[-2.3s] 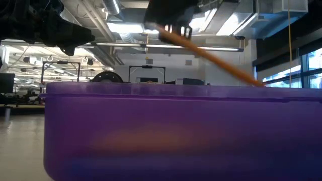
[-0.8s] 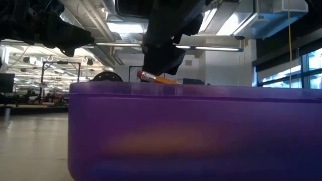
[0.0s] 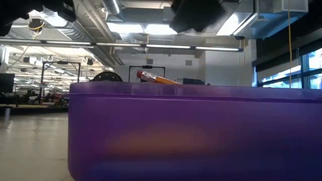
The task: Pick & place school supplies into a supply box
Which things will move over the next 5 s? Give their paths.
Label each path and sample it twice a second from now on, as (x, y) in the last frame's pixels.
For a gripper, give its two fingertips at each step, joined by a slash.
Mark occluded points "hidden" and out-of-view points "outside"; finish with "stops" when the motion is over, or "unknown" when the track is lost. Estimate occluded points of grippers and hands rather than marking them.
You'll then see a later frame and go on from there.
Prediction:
translucent purple supply box: (196, 133) (196, 133) (196, 133) (196, 133) (197, 125) (197, 108) (198, 132) (198, 134) (180, 102) (193, 129) (197, 131)
robot's right gripper: outside/(174, 18) (184, 26)/(161, 58) (194, 18)/(176, 49) (216, 36)/(190, 65) (221, 64)/(189, 90) (203, 87)/(178, 105) (195, 31)/(165, 64) outside/(152, 29) (179, 17)/(134, 70) (182, 44)/(149, 75) (211, 41)/(181, 69)

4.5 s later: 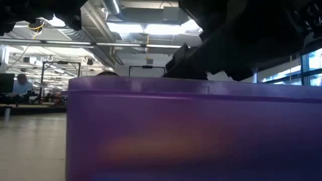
translucent purple supply box: (194, 131) (198, 131) (198, 131) (198, 131) (199, 132) (202, 132) (210, 130) (218, 129) (222, 127) stops
robot's left gripper: outside outside (130, 5)/outside outside (149, 46)/outside (169, 73)/(155, 43) (158, 118)/(152, 114) (165, 112)/(162, 109) (158, 102)/(154, 99) (159, 112)/(157, 111) (144, 117)/(131, 117)
robot's right gripper: (184, 48)/(152, 78) (211, 21)/(180, 53) (253, 69)/(231, 80) (280, 56)/(256, 64) (302, 45)/(274, 57) (294, 46)/(268, 55) (282, 46)/(262, 54) (295, 54)/(286, 59) (318, 111)/(302, 112) (313, 123)/(301, 124) (296, 124)/(288, 123)

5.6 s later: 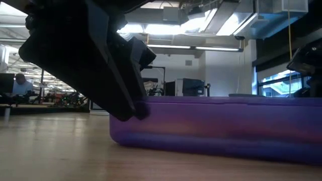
translucent purple supply box: (219, 126) (217, 126) (215, 126) (210, 124) (205, 124) (202, 121) (200, 118) (199, 88) stops
robot's left gripper: (145, 116)/(132, 117) (148, 116)/(136, 117) (147, 118)/(134, 119) (143, 121)/(129, 124) (134, 139)/(117, 145) (131, 140)/(113, 146) (127, 142)/(108, 148) (128, 142)/(110, 148) (128, 142)/(112, 147) (143, 116)/(127, 117) (151, 98)/(134, 96)
robot's right gripper: (290, 121)/(284, 121) (274, 128)/(270, 125) (266, 124)/(259, 115) (247, 126)/(245, 122) (244, 125)/(240, 119) (229, 121)/(225, 115) (214, 109)/(210, 99) (215, 74)/(211, 65) (224, 49)/(216, 45) stops

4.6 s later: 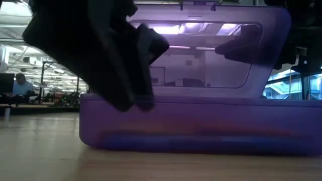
translucent purple supply box: (200, 86) (200, 86) (201, 89) (202, 94) (202, 102) (202, 112) (201, 115) (188, 116) (185, 116) stops
robot's left gripper: (146, 109)/(129, 109) (151, 96)/(135, 93) (142, 53)/(119, 34) outside outside (203, 25)/(203, 9) (167, 83)/(166, 79) (156, 50)/(152, 42) outside (97, 8)/(91, 1) (92, 24)/(89, 19)
robot's right gripper: (225, 48)/(217, 44) (226, 49)/(217, 45) (226, 49)/(217, 45) (226, 49)/(217, 45) (224, 31)/(214, 38) (239, 35)/(217, 55) (232, 67)/(211, 81) outside/(208, 15) outside/(260, 10) (286, 18)/(266, 34) (279, 24)/(264, 38)

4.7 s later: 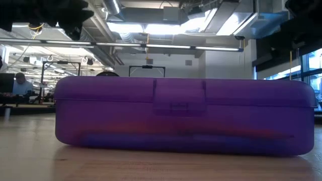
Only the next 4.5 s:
robot's left gripper: (93, 11)/(89, 5) (88, 18)/(84, 13) (88, 41)/(86, 37) (90, 49)/(88, 46) stops
robot's right gripper: (285, 17)/(265, 32) (281, 29)/(266, 42) (279, 36)/(266, 47) (279, 40)/(266, 50) (289, 11)/(270, 23) (304, 5)/(279, 17) outside/(289, 12) (320, 9)/(287, 23) stops

